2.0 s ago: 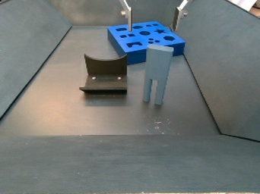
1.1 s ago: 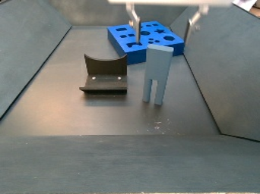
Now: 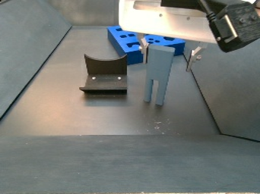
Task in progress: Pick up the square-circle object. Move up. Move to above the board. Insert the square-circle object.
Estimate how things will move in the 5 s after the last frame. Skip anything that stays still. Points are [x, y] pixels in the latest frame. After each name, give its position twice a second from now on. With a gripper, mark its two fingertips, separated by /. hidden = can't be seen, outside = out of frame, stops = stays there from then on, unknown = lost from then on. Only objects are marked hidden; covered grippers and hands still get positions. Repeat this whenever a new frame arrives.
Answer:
gray-blue two-pronged square-circle peg: [158, 73] [159, 73] [159, 72] [159, 71] [159, 63] [163, 46] [165, 29] [167, 14] [164, 6] [158, 3] hidden
gripper: [148, 62]/[185, 69] [150, 61]/[173, 66] [152, 61]/[169, 64] [152, 61]/[169, 64] [152, 54]/[169, 58] [154, 35]/[173, 39] [159, 2]/[181, 6] outside outside outside outside

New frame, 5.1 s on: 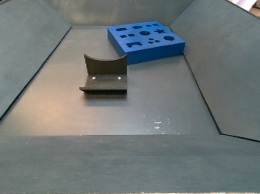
gray-blue two-pronged square-circle peg: hidden hidden hidden [150, 2] [152, 5] [153, 6] [152, 7] [153, 8] [153, 9] [152, 10] [152, 11]
gripper: outside outside outside outside outside outside outside outside outside outside [150, 2]/outside

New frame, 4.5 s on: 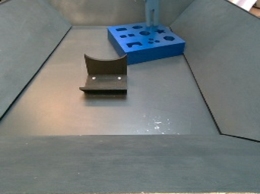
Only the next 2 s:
gray-blue two-pronged square-circle peg: [152, 10] [152, 11] [152, 12] [151, 13] [149, 15]
blue board with shaped holes: [145, 42] [145, 41] [144, 40] [143, 40] [140, 41]
gripper: outside [150, 2]/outside [151, 4]/[159, 3] [147, 4]/[155, 3] [144, 8]/[153, 6]

